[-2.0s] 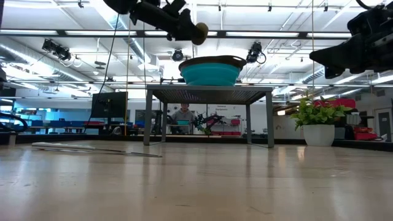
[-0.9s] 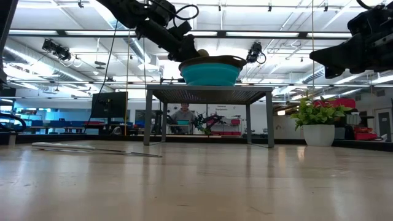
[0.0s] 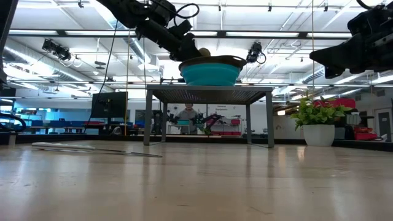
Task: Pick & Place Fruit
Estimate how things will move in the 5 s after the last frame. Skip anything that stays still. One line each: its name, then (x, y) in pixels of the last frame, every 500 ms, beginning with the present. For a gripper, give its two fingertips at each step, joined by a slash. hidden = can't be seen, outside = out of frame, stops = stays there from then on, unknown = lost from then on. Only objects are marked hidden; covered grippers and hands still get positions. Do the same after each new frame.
robot's left gripper: (199, 61)/(204, 60) (199, 62)/(204, 60) (196, 54)/(202, 53) (195, 55)/(201, 53) (194, 49)/(198, 46) (196, 49)/(197, 47) (196, 48)/(196, 47) (196, 48)/(196, 48) (196, 47)/(196, 47) (194, 38)/(194, 38) (189, 37)/(189, 37)

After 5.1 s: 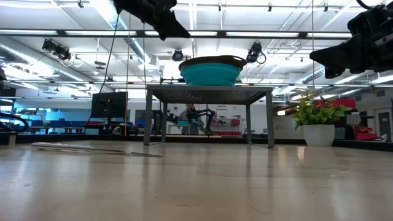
robot's left gripper: (190, 35)/(190, 35) (194, 21)/(194, 21) outside outside outside outside outside outside outside outside outside

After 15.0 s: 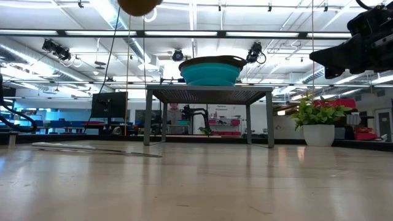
yellow-orange fruit: (139, 1) (160, 8) (182, 15) (183, 15) (179, 13) (177, 17) (190, 13) (198, 14) (199, 22) (200, 30) (203, 43)
robot's left gripper: (154, 5)/outside (185, 29)/(175, 14) (190, 38)/(186, 26) (177, 3)/outside (174, 7)/outside (179, 23)/(182, 15) (191, 19)/(196, 11) (198, 14)/(204, 7) (199, 24)/(205, 18) (200, 36)/(206, 30) (205, 51)/(211, 45)

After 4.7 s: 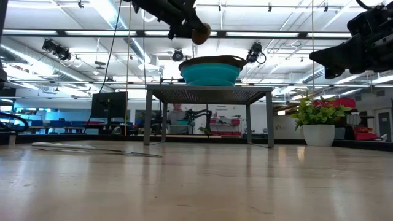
yellow-orange fruit: (201, 34) (205, 50) (206, 50) hidden hidden hidden hidden hidden hidden hidden hidden
robot's left gripper: (201, 37)/(207, 32) (205, 53)/(210, 48) (205, 55)/(210, 49) (204, 56)/(211, 48) (203, 55)/(210, 47) (199, 39)/(206, 30) (203, 36)/(207, 30) (204, 34)/(206, 31) stops

